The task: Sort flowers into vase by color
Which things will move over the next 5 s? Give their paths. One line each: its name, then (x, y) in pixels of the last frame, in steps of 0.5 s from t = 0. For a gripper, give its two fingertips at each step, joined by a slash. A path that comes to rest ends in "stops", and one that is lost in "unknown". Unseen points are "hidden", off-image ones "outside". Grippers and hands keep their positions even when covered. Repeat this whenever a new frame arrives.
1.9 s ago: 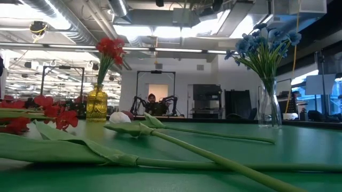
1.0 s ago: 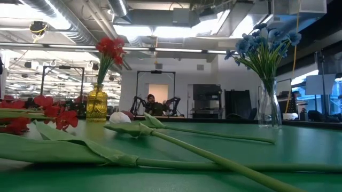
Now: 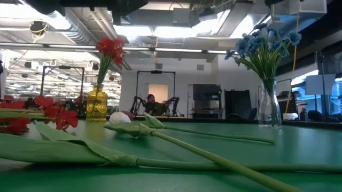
white tulip: (256, 13) (260, 24) (261, 31) (264, 31) (269, 32) (264, 33) (253, 33) stops
robot's left gripper: (148, 1)/outside (148, 3)/outside (148, 3)/outside (148, 4)/outside (149, 5)/outside (149, 5)/outside (149, 5)/outside (149, 5)/outside (149, 9)/outside stops
robot's right gripper: (268, 5)/(268, 5) (261, 19)/(261, 19) (261, 33)/(261, 33) (262, 36)/(263, 36) (272, 27)/(276, 33) (275, 44)/(280, 48) (279, 36)/(284, 42) (256, 8)/(258, 17) (239, 23)/(241, 27) (242, 16)/(244, 22) (245, 19)/(245, 19)

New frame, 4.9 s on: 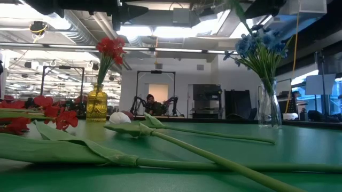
white tulip: (252, 34) (262, 36) (269, 51) (270, 53) (272, 55) stops
robot's left gripper: (149, 10)/outside (149, 12)/(150, 0) (149, 11)/(150, 0) (149, 12)/(150, 0) (149, 13)/(150, 1) (149, 16)/(150, 5) (148, 22)/(149, 12) (146, 31)/(148, 21) (144, 34)/(145, 24) (131, 5)/outside (129, 7)/outside
robot's right gripper: (244, 19)/(244, 20) (257, 20)/(257, 20) (266, 41)/(266, 41) (268, 41)/(270, 43) (282, 27)/(285, 34) outside/(273, 10) outside outside (200, 14)/(204, 26) (169, 74)/(179, 80) (161, 122)/(173, 123)

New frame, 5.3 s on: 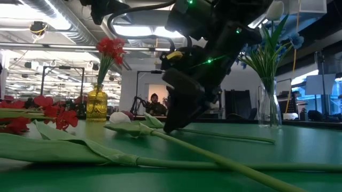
dark red tulip: (184, 129) (176, 126) (174, 78) (174, 13) (167, 6) (168, 10) (159, 14) (150, 19) (138, 24) (114, 33) (99, 37)
robot's left gripper: (129, 8)/outside (129, 9)/outside outside outside outside (156, 2)/outside (156, 1)/outside outside (138, 11)/(138, 11) (115, 30)/(115, 30) (101, 37)/(101, 37)
robot's right gripper: (163, 134)/(175, 132) (181, 140)/(181, 140) (178, 90)/(179, 91) (169, 19)/(169, 19) outside (159, 2)/(160, 3) (159, 1)/(159, 1) (159, 0)/(160, 4) outside/(183, 8) outside/(187, 8) (185, 2)/(189, 12)

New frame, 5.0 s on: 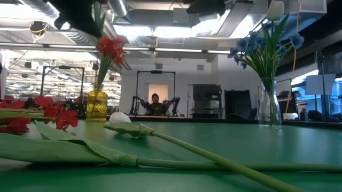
dark red tulip: (99, 37) (121, 47) (97, 35) (85, 31) (86, 30) (91, 35) (94, 43) (96, 52) (99, 61) (102, 67) (103, 66)
robot's left gripper: (101, 37)/(101, 37) (122, 40)/(122, 40) (97, 34)/(97, 34) (87, 29)/(87, 29) (86, 26)/(86, 26) (93, 31)/(93, 31) (95, 46)/(95, 46) (100, 59)/(101, 59) (100, 67)/(101, 67) (97, 72)/(101, 72) (92, 64)/(99, 66)

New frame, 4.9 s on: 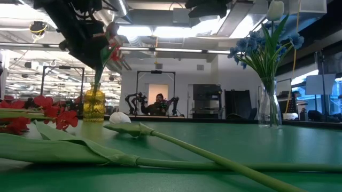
red flower bunch: (29, 114) (29, 114) (29, 114) (29, 114) (28, 115) (31, 113) (39, 109) (52, 92) (82, 33) (101, 14) (93, 17)
robot's left gripper: (94, 68)/(101, 69) (89, 50)/(95, 47) (46, 53)/(48, 41) outside outside outside outside (26, 107)/(27, 107) (96, 22)/(97, 22) outside (105, 3)/(106, 2)

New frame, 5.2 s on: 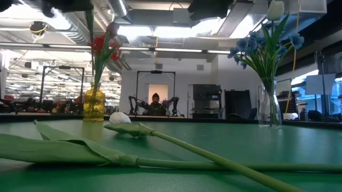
red flower bunch: (90, 19) (88, 23) (93, 36) (95, 48) (96, 54) (97, 60) stops
robot's left gripper: (94, 7)/(94, 7) (93, 9)/(94, 9) (96, 25)/(96, 24) (101, 46)/(101, 45) (105, 61)/(105, 61) (102, 65)/(105, 65) (101, 63)/(108, 64) (96, 44)/(103, 40) (86, 26)/(85, 11) (87, 6)/outside (92, 1)/outside
robot's right gripper: (190, 11)/(192, 19) (190, 11)/(192, 19) (190, 11)/(192, 19) (190, 11)/(192, 19) (189, 10)/(192, 18) (189, 10)/(192, 18) (189, 11)/(192, 19) (189, 11)/(192, 19) (202, 25)/(204, 33) outside (186, 50)/(193, 69)

